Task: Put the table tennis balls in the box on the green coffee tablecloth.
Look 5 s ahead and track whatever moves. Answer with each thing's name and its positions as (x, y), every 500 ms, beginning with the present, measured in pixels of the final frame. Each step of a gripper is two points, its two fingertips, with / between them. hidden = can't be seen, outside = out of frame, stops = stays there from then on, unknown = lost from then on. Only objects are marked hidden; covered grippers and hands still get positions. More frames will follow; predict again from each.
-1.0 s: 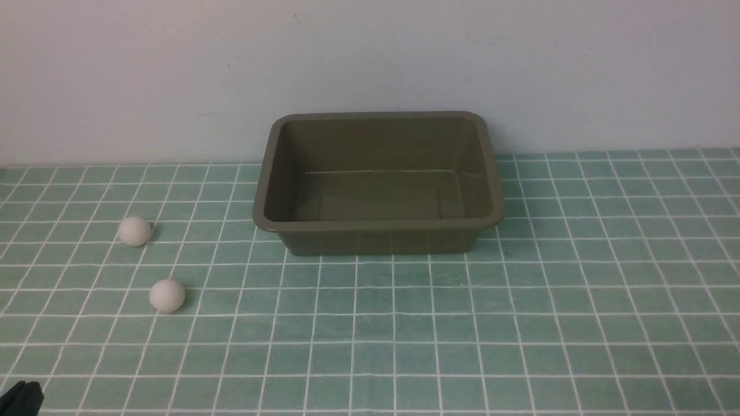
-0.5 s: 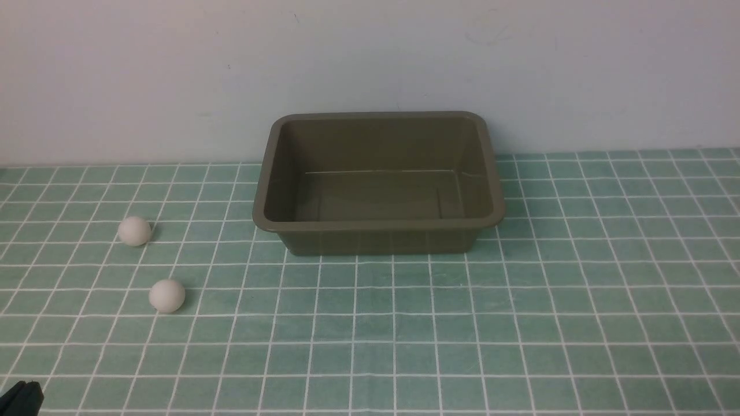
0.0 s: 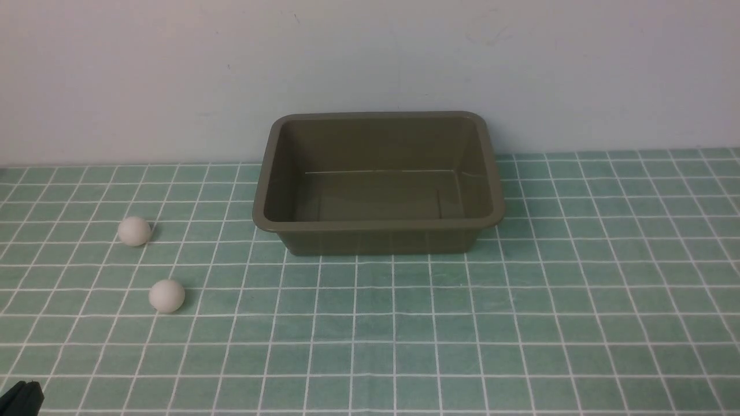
robot's left gripper: (33, 395)/(33, 395) (59, 372)/(59, 372) outside outside outside (63, 179)/(63, 179) (66, 181)/(75, 182) (78, 200)/(124, 197) (101, 223)/(143, 216) (114, 222)/(154, 216) (127, 238)/(157, 234)

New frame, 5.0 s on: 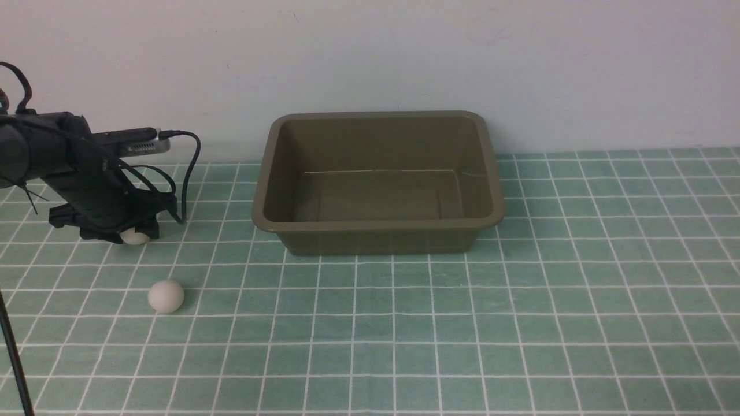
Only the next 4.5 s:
white table tennis ball: (135, 230) (128, 218) hidden hidden hidden (373, 215) (382, 217) stops
robot's left gripper: (127, 238)/(157, 234) (115, 204)/(145, 198) (302, 139)/(326, 145) (331, 158)/(366, 168) (229, 101)/(272, 113) (108, 194)/(160, 203) (143, 262)/(188, 269) (136, 283)/(182, 290) (141, 288)/(186, 295) (144, 287)/(188, 294)

